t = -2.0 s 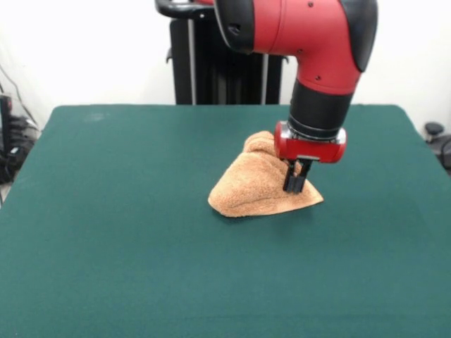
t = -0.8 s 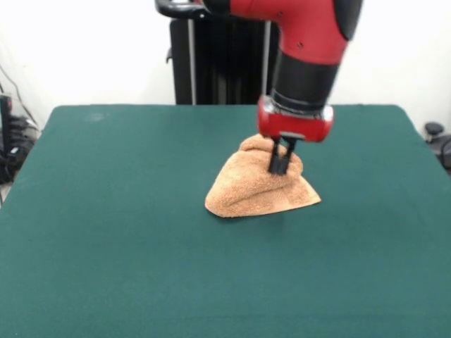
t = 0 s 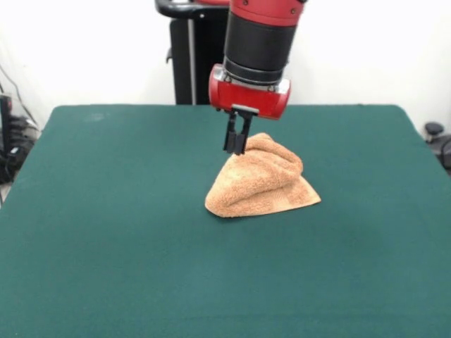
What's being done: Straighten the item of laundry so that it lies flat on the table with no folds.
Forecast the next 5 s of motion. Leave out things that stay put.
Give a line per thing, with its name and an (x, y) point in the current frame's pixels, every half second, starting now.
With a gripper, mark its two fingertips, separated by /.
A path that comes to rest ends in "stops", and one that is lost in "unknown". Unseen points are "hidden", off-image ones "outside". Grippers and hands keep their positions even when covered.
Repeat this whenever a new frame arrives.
orange towel: (259, 181) (259, 181) (259, 181) (259, 181) (259, 181) (259, 181) (259, 181) (259, 181) (259, 181) (254, 181) (246, 183)
gripper: (237, 154)/(237, 154) (255, 150)/(255, 150) (277, 126)/(277, 126) (299, 119)/(299, 119) (324, 119)/(305, 117) (340, 120)/(315, 118) (338, 130)/(313, 127) (335, 139)/(310, 137) (331, 149)/(307, 147) (310, 158)/(286, 155) (293, 160)/(270, 157)

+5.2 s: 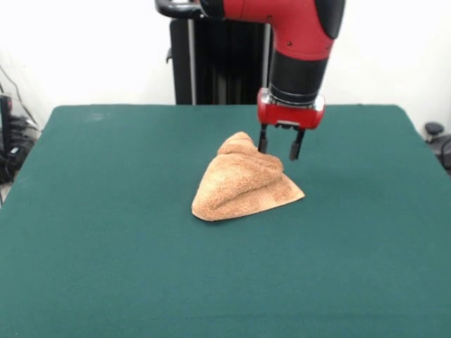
gripper: (292, 159)/(268, 156) (294, 156)/(270, 153) (308, 146)/(283, 143) (308, 143)/(283, 140) (310, 147)/(284, 144) (308, 152)/(281, 149) (298, 161)/(272, 158) (297, 165)/(272, 161) (291, 170)/(267, 167) (280, 183)/(256, 180) (273, 184)/(258, 182)

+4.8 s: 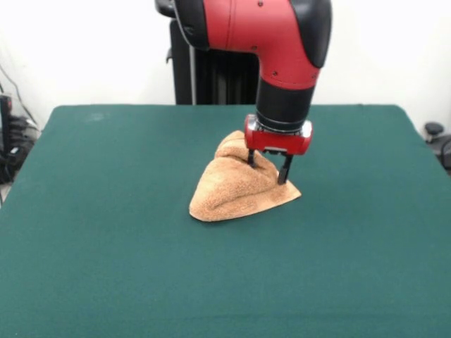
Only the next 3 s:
orange towel: (240, 183) (240, 183) (240, 183) (228, 186) (209, 190) (202, 191) (199, 191)
gripper: (280, 184)/(256, 181) (264, 184)/(263, 184) (264, 184)/(263, 184) (257, 177)/(256, 177) (228, 163)/(226, 162) (222, 162)/(221, 162) (219, 162)/(217, 161)

